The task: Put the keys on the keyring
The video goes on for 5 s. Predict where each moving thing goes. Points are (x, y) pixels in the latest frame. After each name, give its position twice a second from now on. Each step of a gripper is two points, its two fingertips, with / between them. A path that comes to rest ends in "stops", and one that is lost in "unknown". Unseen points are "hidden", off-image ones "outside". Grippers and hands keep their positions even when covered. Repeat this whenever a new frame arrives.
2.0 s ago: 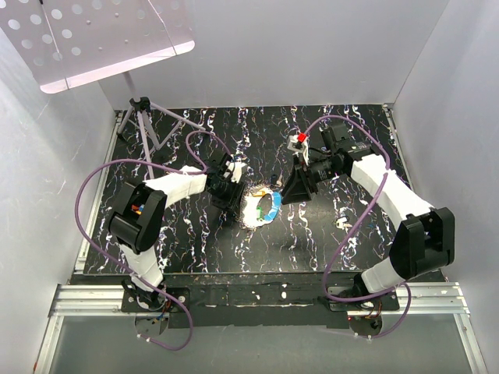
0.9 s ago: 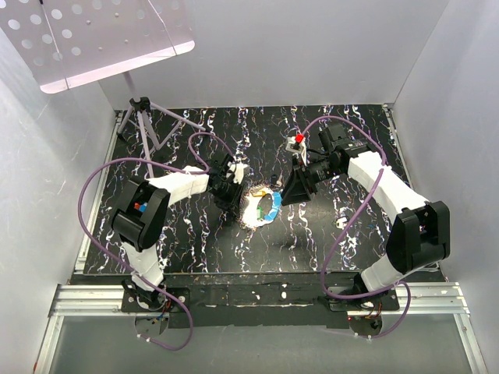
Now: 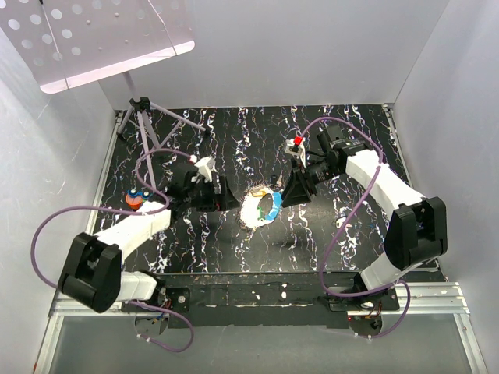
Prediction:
large metal keyring with blue handle: (260, 206) (260, 206) (260, 206) (260, 206) (260, 206) (260, 206) (260, 206) (260, 206) (261, 204) (255, 222) (260, 231)
robot's left gripper: (222, 206)/(239, 205) (239, 214)/(248, 214) (249, 219)/(254, 220) (250, 222)/(253, 223) (251, 224)/(253, 225) (250, 225)/(252, 226) (250, 227)/(252, 228) (251, 229)/(251, 229) (250, 215)/(250, 215) (247, 201)/(247, 201) (255, 207)/(255, 207)
robot's right gripper: (282, 205)/(281, 198) (282, 207)/(281, 200) (282, 207)/(281, 201) (282, 208)/(281, 201) (282, 208)/(281, 201) (282, 208)/(281, 202) (282, 208)/(282, 201) (282, 208)/(282, 201) (284, 208)/(282, 200) (268, 201)/(262, 186) (263, 204)/(260, 192)

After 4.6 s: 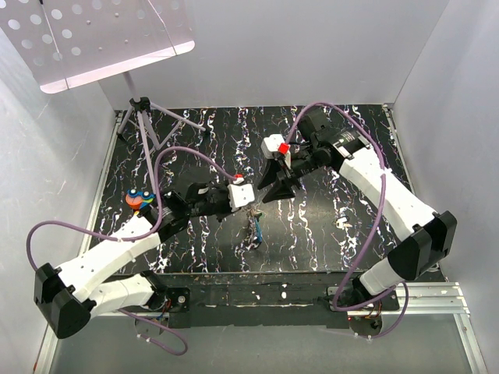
large metal keyring with blue handle: (253, 228) (262, 231) (263, 232) (263, 231) (263, 231) (262, 232) (259, 230) (260, 231) (264, 229) (264, 226) (268, 229)
robot's left gripper: (248, 202)/(248, 202) (258, 209)/(258, 209) (259, 213)/(259, 213) (260, 210)/(260, 210) (259, 209)/(259, 209) (259, 210)/(259, 210) (259, 210)/(259, 210) (260, 207)/(260, 208) (254, 196)/(258, 205) stops
robot's right gripper: (263, 201)/(258, 188) (263, 203)/(260, 192) (262, 207)/(260, 199) (261, 211)/(259, 204) (261, 211)/(260, 206) (260, 211)/(259, 208) (259, 210)/(259, 210) (260, 208)/(260, 208) (263, 207)/(263, 207) (265, 203)/(265, 203) (269, 209)/(269, 209)

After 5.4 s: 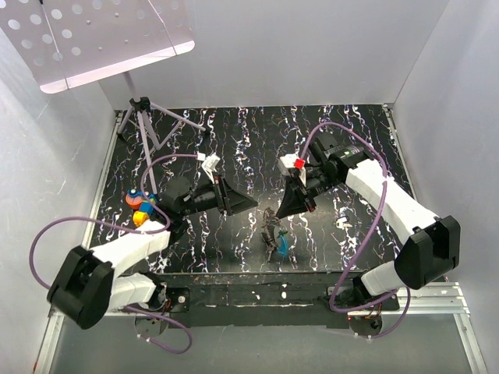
large metal keyring with blue handle: (274, 233) (277, 238) (286, 238) (290, 233) (290, 236) (289, 238) (289, 240) (288, 240) (291, 242) (292, 245) (292, 248)
robot's left gripper: (254, 201)/(257, 203) (261, 211)/(261, 208) (269, 217)/(269, 216) (277, 217)/(277, 214) (285, 215)/(286, 212) (286, 218)/(287, 214) (290, 217)/(290, 213) (290, 215)/(290, 214) (290, 218)/(291, 216) (293, 219)/(294, 216) (293, 224)/(294, 222)
robot's right gripper: (276, 216)/(276, 216) (280, 221)/(280, 221) (291, 221)/(291, 221) (295, 217)/(295, 217) (294, 218)/(294, 218) (294, 218)/(294, 218) (294, 218)/(294, 218) (294, 219)/(294, 219) (295, 222)/(295, 222) (295, 225)/(295, 225) (297, 227)/(297, 227)

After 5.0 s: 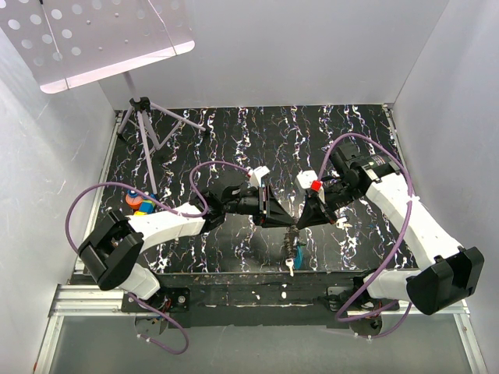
large metal keyring with blue handle: (292, 248) (294, 249) (293, 247) (291, 233) (286, 224) (280, 220) (275, 220) (276, 221) (274, 222) stops
robot's left gripper: (293, 224)/(294, 222) (294, 222)/(294, 222) (292, 221)/(292, 221) (287, 207)/(287, 207) (283, 196)/(283, 196) (282, 192)/(282, 192) (279, 195)/(279, 195) (277, 196)/(277, 196) (276, 196)/(276, 196) (275, 196)/(275, 196) (271, 193)/(271, 193)
robot's right gripper: (297, 227)/(297, 227) (297, 228)/(297, 228) (297, 225)/(297, 225) (292, 210)/(292, 210) (287, 201)/(287, 201) (283, 207)/(282, 202) (288, 202)/(286, 194) (287, 199)/(287, 192) (278, 197)/(278, 190) (275, 200)/(275, 193) (277, 205)/(277, 198)

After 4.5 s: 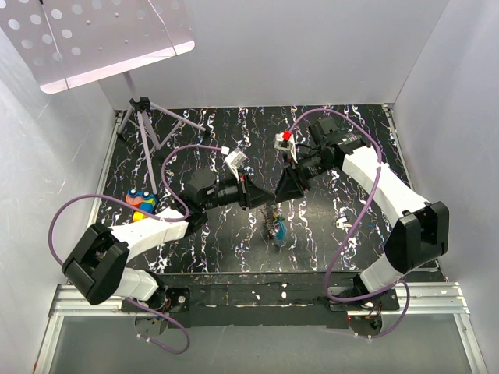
large metal keyring with blue handle: (274, 223) (271, 221) (268, 221) (268, 221) (267, 221) (267, 221) (266, 220) (265, 218) (265, 217) (266, 221) (267, 221)
robot's left gripper: (274, 196)/(274, 196) (271, 194)/(271, 194) (269, 195)/(269, 195) (269, 196)/(269, 196) (268, 194)/(268, 194) (268, 194)/(268, 194) (267, 194)/(267, 194) (265, 190)/(265, 190) (265, 189)/(265, 189) (268, 193)/(268, 193) (269, 195)/(269, 195)

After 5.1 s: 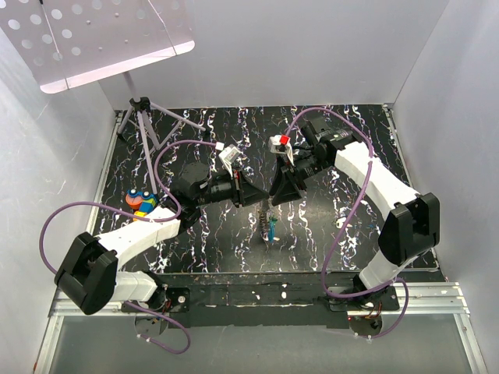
robot's left gripper: (269, 195)/(269, 195) (269, 193)/(269, 193) (268, 192)/(268, 192) (266, 194)/(267, 194) (259, 197)/(262, 208) (272, 198)/(274, 207) (278, 204)/(278, 205) (275, 206)/(275, 206) (268, 206)/(268, 206) (265, 200)/(265, 200) (262, 190)/(262, 190)
robot's right gripper: (272, 204)/(269, 194) (272, 204)/(270, 197) (271, 200)/(271, 200) (273, 202)/(273, 202) (278, 202)/(278, 202) (277, 201)/(277, 201) (276, 201)/(276, 201) (277, 200)/(276, 195) (282, 204)/(281, 195) (275, 193)/(277, 192) (272, 194)/(275, 198)

